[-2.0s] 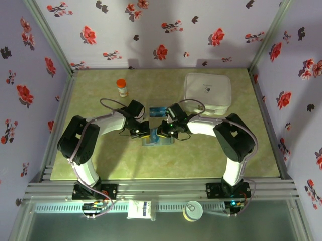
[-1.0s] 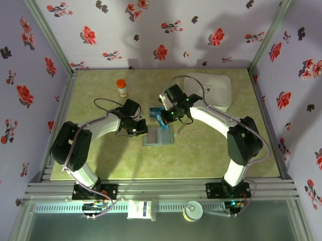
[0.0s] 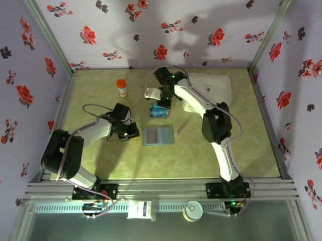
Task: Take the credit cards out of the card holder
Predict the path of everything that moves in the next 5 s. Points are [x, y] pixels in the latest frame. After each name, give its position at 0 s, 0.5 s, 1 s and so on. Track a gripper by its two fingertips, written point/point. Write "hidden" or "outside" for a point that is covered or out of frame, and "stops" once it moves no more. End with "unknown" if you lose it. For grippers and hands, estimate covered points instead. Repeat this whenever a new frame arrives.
robot's left gripper: [137, 136]/[138, 136] [137, 136]/[138, 136] [139, 137]/[139, 136] [143, 134]/[143, 134] [145, 133]/[145, 133] [144, 137]/[144, 137] [143, 137]/[143, 137] [143, 137]/[143, 137] [143, 137]/[143, 137] [143, 131]/[145, 131] [147, 135]/[150, 133]
robot's right gripper: [160, 105]/[160, 105] [159, 107]/[159, 107] [159, 105]/[160, 102] [157, 109]/[159, 108] [153, 124]/[156, 124] [151, 129]/[154, 129] [150, 133]/[153, 134] [152, 135]/[156, 136] [154, 135]/[157, 136] stops

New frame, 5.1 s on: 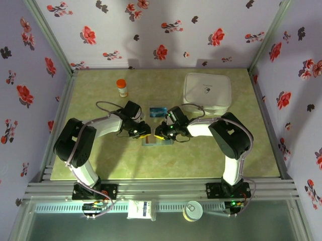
robot's left gripper: [147, 135]/[150, 134] [149, 135]/[151, 134] [154, 133]/[158, 131] [164, 132]/[170, 130] [153, 127]/[159, 125] [144, 135]/[148, 133] [145, 138]/[147, 137] [146, 135]/[147, 135] stops
robot's right gripper: [155, 135]/[157, 136] [155, 135]/[157, 136] [161, 126]/[164, 128] [175, 123]/[178, 125] [169, 129]/[172, 130] [157, 130]/[160, 131] [157, 131]/[159, 132] [156, 131]/[158, 132] [155, 132]/[157, 133] [154, 135]/[157, 136] [153, 135]/[155, 136]

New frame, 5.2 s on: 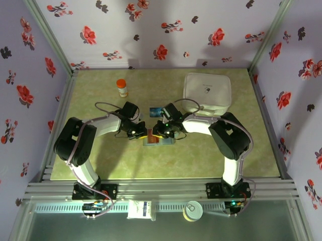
red credit card: [153, 136] [155, 136] [155, 136] [155, 136] [155, 136] [155, 136] [155, 136] [155, 135] [156, 135] [160, 134] [161, 134]
robot's right gripper: [154, 134]/[156, 135] [155, 135]/[158, 136] [155, 132]/[158, 133] [157, 132]/[160, 133] [158, 133]/[161, 134] [159, 136]/[162, 137] [158, 136]/[160, 137] [158, 135]/[159, 136] [158, 134]/[159, 134] [164, 132]/[164, 132] [165, 132]/[165, 132]

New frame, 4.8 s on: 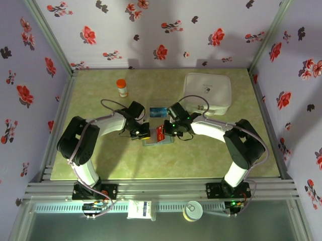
red credit card: [160, 134] [161, 134] [161, 134] [160, 133] [161, 125] [159, 113] [158, 108] [157, 103] stops
robot's left gripper: [149, 137]/[149, 137] [149, 137]/[149, 137] [149, 137]/[149, 137] [149, 137]/[149, 137] [149, 137]/[149, 137] [143, 135]/[143, 135] [139, 138]/[139, 137] stops
robot's right gripper: [165, 132]/[165, 132] [165, 133]/[165, 133] [162, 132]/[164, 132] [162, 133]/[163, 133] [162, 124]/[162, 124] [160, 110]/[160, 110] [160, 98]/[160, 98] [159, 101]/[159, 101] [158, 99]/[158, 99] [160, 101]/[160, 100] [161, 103]/[161, 101]

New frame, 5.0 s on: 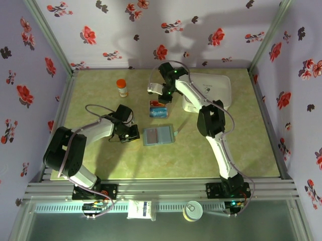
robot's right gripper: [161, 102]/[161, 100] [159, 96]/[160, 94] [159, 99]/[160, 96] [159, 101]/[160, 98] [160, 99]/[161, 96] [158, 105]/[161, 103] [161, 123]/[164, 123] [154, 131]/[157, 132] [152, 136]/[155, 136] [151, 134]/[154, 135] [155, 135]/[158, 136]

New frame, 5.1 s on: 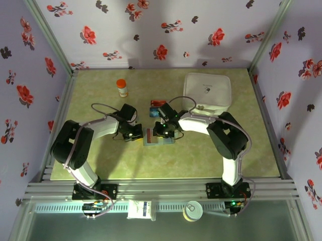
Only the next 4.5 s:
robot's left gripper: [142, 138]/[142, 138] [145, 130]/[146, 130] [149, 134]/[152, 133] [150, 135]/[154, 134] [152, 134]/[154, 134] [158, 131]/[163, 129] [167, 134]/[173, 133] [159, 131]/[165, 129] [146, 136]/[148, 135] [147, 136]/[147, 136]
robot's right gripper: [155, 135]/[158, 136] [157, 135]/[159, 136] [157, 134]/[158, 135] [157, 134]/[158, 135] [156, 133]/[158, 134] [165, 124]/[167, 125] [175, 126]/[179, 127] [172, 128]/[175, 129] [158, 130]/[161, 131] [155, 133]/[157, 134]

